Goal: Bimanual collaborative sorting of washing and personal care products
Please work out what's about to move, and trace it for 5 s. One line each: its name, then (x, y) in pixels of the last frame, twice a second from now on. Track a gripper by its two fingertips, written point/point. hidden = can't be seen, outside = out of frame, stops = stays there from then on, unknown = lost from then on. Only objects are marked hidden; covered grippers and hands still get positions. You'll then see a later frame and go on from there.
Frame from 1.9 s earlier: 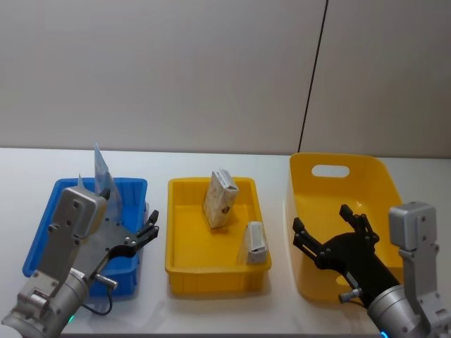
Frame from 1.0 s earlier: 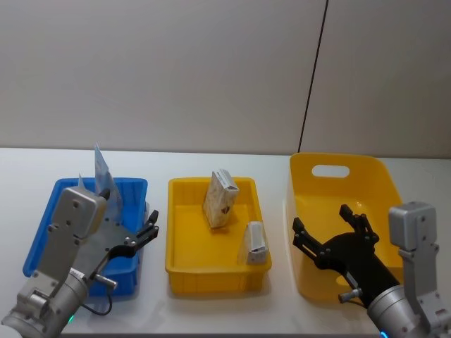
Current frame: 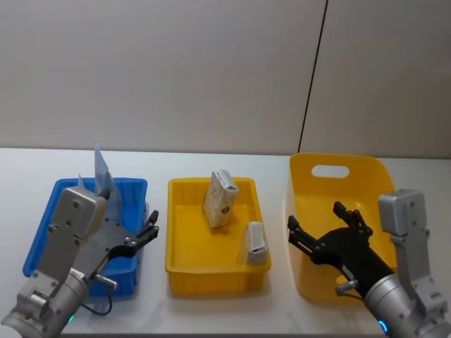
small cream patterned carton: (252, 247) (252, 247) (252, 247) (252, 247) (252, 247) (252, 247) (251, 247) (247, 246) (244, 241) (247, 219) (256, 188)
robot's right gripper: (290, 219)/(334, 204) (276, 221)/(318, 207) (254, 230)/(295, 217) (246, 236)/(287, 227) (234, 240)/(274, 233) (228, 242)/(268, 235) (230, 241)/(259, 237) (237, 239)/(251, 237) (236, 230)/(248, 227) (239, 202)/(242, 201) (247, 166)/(250, 165)

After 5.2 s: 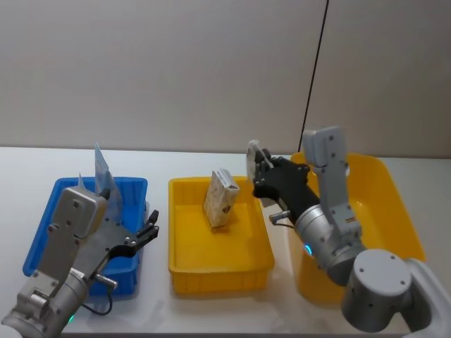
small cream patterned carton: (261, 173) (306, 170) (343, 196) (362, 247) (366, 268) (365, 266) stops
robot's left gripper: (109, 192)/(155, 214) (109, 192)/(155, 214) (109, 192)/(155, 214) (109, 192)/(155, 214) (109, 192)/(155, 214) (91, 193)/(138, 214) (67, 199)/(114, 216) (61, 202)/(107, 215) (66, 204)/(109, 217) (68, 207)/(107, 220) (77, 209)/(98, 216)
robot's right gripper: (259, 152)/(262, 151) (303, 147)/(306, 147) (341, 170)/(348, 169) (341, 182)/(367, 180) (326, 177)/(369, 171) (319, 173)/(363, 165) stops

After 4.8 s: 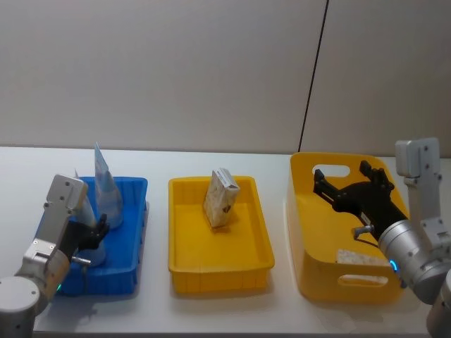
blue and white tube with red logo: (87, 223) (85, 217) (83, 210) (83, 195) (97, 181) (142, 166) (191, 152) (220, 146) (228, 144) stops
robot's left gripper: (73, 208)/(102, 218) (81, 209)/(96, 214) (82, 200)/(95, 204) (78, 182)/(91, 186) (92, 170)/(105, 175) (137, 155)/(150, 161) (195, 142)/(207, 148) (223, 136)/(235, 143) (230, 135)/(242, 142) stops
robot's right gripper: (317, 172)/(361, 162) (317, 172)/(361, 162) (317, 172)/(361, 162) (317, 172)/(361, 162) (317, 172)/(361, 162) (317, 172)/(361, 162) (317, 172)/(361, 162) (315, 173)/(358, 163) (296, 182)/(337, 166) (264, 193)/(300, 169) (234, 195)/(266, 165)

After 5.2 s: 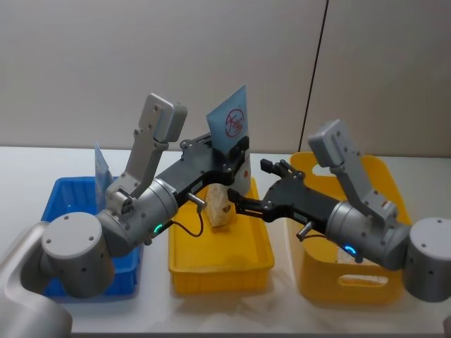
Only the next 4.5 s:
blue and white tube with red logo: (232, 144) (232, 144) (232, 144) (232, 143) (235, 144) (245, 141) (269, 131) (296, 142) (315, 182) (334, 221)
robot's left gripper: (233, 134)/(245, 141) (233, 134)/(245, 141) (233, 134)/(245, 141) (232, 133)/(247, 141) (224, 127)/(257, 147) (220, 126)/(260, 149) stops
robot's right gripper: (228, 192)/(260, 163) (224, 185)/(255, 157) (223, 180)/(248, 156) (225, 175)/(240, 159) (228, 171)/(236, 162) (240, 161)/(246, 157) (267, 146)/(272, 144) (302, 144)/(307, 143) (329, 161)/(346, 158) (336, 175)/(373, 170)

